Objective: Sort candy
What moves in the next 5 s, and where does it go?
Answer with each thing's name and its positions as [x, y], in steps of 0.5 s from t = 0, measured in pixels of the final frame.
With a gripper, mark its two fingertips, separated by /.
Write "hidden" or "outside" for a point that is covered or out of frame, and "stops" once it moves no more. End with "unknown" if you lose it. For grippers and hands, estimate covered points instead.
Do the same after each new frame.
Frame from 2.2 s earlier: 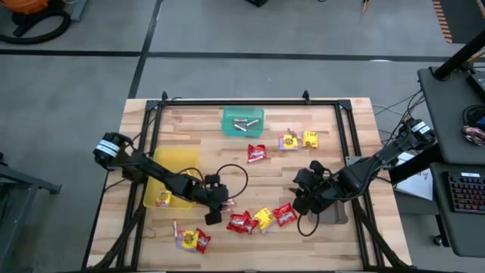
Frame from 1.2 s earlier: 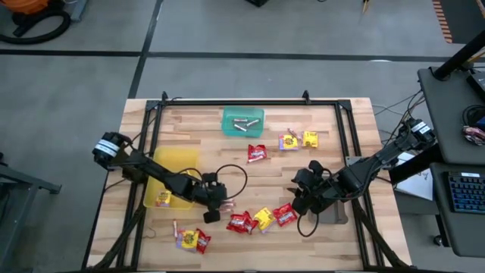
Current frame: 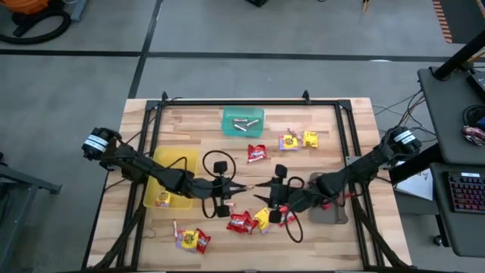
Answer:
pink candy roll: [247, 187] [247, 187] [247, 187] [247, 174] [246, 143] [242, 121] [244, 122] [247, 124] stops
robot's left gripper: [245, 188]/[245, 188] [247, 187]/[247, 188] [247, 187]/[247, 188] [243, 181]/[244, 189] [224, 175]/[225, 183] [220, 175]/[222, 183] [220, 175]/[221, 183] [219, 183]/[220, 191] [225, 194]/[226, 202] [235, 202]/[235, 210] [239, 203]/[240, 210]
robot's right gripper: [254, 194]/[255, 186] [251, 189]/[252, 183] [250, 188]/[250, 186] [249, 179]/[250, 178] [247, 133]/[248, 132] [244, 113]/[246, 111] [246, 114]/[249, 111] [251, 126]/[254, 122] [261, 159]/[263, 154] [272, 182]/[272, 177] [272, 175]/[273, 171]

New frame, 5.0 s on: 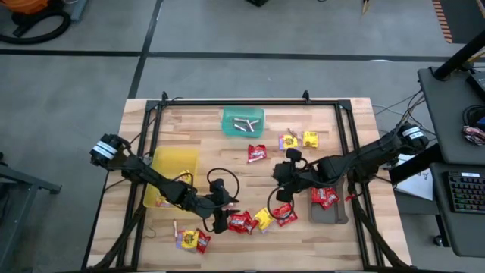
red candy packet: [257, 152] [257, 152] [257, 152] [256, 152] [254, 152] [252, 155] [247, 157] [244, 157] stops
robot's left gripper: [239, 203]/[240, 210] [236, 197]/[237, 205] [227, 175]/[229, 183] [229, 174]/[232, 181] [230, 177]/[232, 184] [230, 177]/[233, 184] [229, 174]/[232, 181] [230, 172]/[233, 180] [231, 170]/[233, 177] stops
robot's right gripper: [272, 175]/[273, 171] [266, 161]/[268, 156] [259, 154]/[262, 145] [261, 150]/[266, 143] [258, 153]/[262, 146] [259, 151]/[259, 151] [253, 156]/[253, 156] [246, 158]/[246, 157] [248, 157]/[249, 153] stops

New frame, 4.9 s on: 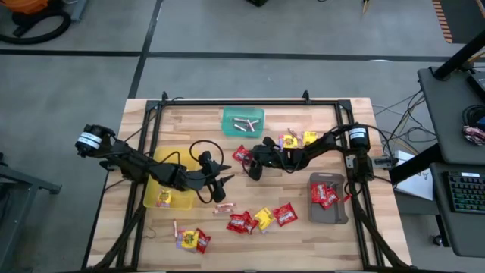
red candy packet: [242, 155] [242, 154] [250, 156] [297, 175] [320, 187] [321, 190] stops
pink candy roll: hidden hidden [252, 167] [252, 167] [252, 167] [252, 167] [252, 167] [253, 167] [254, 165] [255, 160] [237, 122]
robot's left gripper: [231, 167]/[234, 174] [231, 167]/[234, 174] [231, 168]/[234, 175] [235, 172]/[237, 179] [238, 174]/[240, 182] [240, 172]/[242, 179] [245, 168]/[248, 175] [250, 163]/[253, 170] [249, 167]/[250, 170] [251, 162]/[251, 162] [229, 116]/[229, 116]
robot's right gripper: [246, 159]/[249, 153] [247, 156]/[248, 156] [248, 155]/[248, 154] [303, 183]/[303, 183] [338, 185]/[338, 185] [334, 181]/[336, 178] [317, 178]/[320, 172] [301, 180]/[302, 173] [299, 177]/[300, 171] [283, 165]/[284, 159] [281, 164]/[282, 158]

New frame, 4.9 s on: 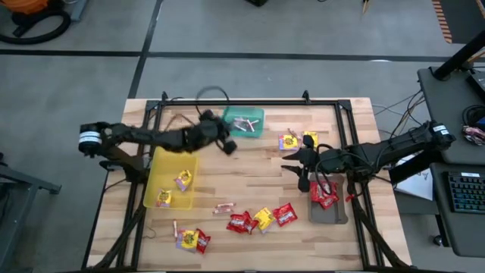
robot's left gripper: [234, 125]/[234, 125] [232, 117]/[233, 118] [233, 116]/[235, 118] [236, 119]/[239, 124] [234, 154]/[235, 160] [226, 170]/[227, 175] [219, 173]/[220, 178] [221, 180]/[222, 186] [220, 185]/[220, 190] [216, 186]/[216, 191] [216, 183]/[217, 188]
robot's right gripper: [282, 166]/[282, 159] [280, 160]/[282, 154] [280, 158]/[282, 152] [280, 152]/[281, 146] [274, 158]/[275, 154] [284, 166]/[286, 163] [289, 153]/[290, 150] [295, 135]/[297, 134] [293, 133]/[297, 129] [295, 139]/[300, 135] [290, 138]/[295, 133]

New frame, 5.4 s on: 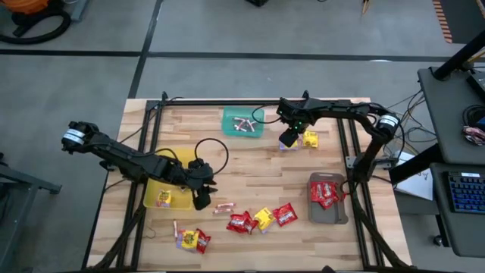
yellow and purple candy packet: [288, 143] hidden hidden hidden hidden hidden hidden [264, 163] stops
robot's left gripper: [216, 185]/[217, 190] [217, 184]/[218, 189] [219, 177]/[221, 183] [225, 172]/[227, 177] [226, 172]/[228, 177] [226, 170]/[227, 176] [228, 171]/[229, 176] [246, 167]/[247, 168] [258, 170]/[258, 170] [265, 172]/[265, 172] [264, 171]/[264, 171]
robot's right gripper: [291, 135]/[295, 131] [287, 146]/[290, 141] [285, 141]/[288, 138] [279, 150]/[282, 147] [274, 151]/[277, 147] [277, 150]/[280, 147] [262, 159]/[264, 155] [274, 157]/[276, 153] [279, 157]/[282, 153] stops

